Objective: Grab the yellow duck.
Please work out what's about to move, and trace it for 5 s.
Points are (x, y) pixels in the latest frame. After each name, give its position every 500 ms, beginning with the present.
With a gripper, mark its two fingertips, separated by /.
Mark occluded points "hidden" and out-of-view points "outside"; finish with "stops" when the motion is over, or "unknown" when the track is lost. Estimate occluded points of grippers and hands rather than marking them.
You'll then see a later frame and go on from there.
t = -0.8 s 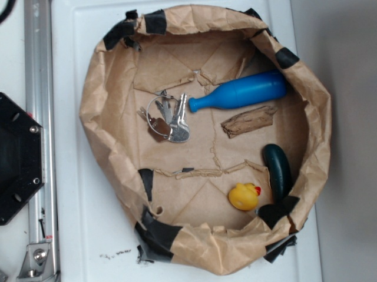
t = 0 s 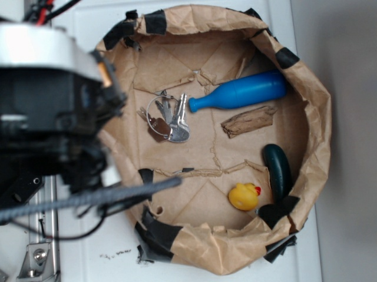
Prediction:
robot's right gripper: (65, 68)/(97, 140) (182, 79)/(224, 124) (216, 115)/(250, 157) (239, 149)/(268, 195) (236, 152)/(260, 197) (211, 162)/(223, 190) (208, 154)/(216, 178) (187, 104)/(211, 158) (190, 97)/(217, 153) (196, 112)/(209, 164) (187, 98)/(201, 151)

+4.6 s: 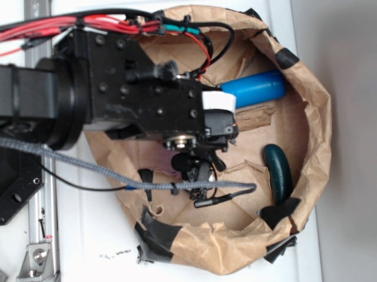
robot's right gripper: (193, 111)/(206, 162) (187, 95)/(201, 149) (191, 105)/(202, 155) (182, 156)/(186, 207) (194, 150)/(199, 201) (223, 152)/(226, 206) (255, 174)/(229, 224) (251, 187)/(227, 227) (249, 171)/(234, 206) (187, 67)/(191, 114) (151, 53)/(171, 102)

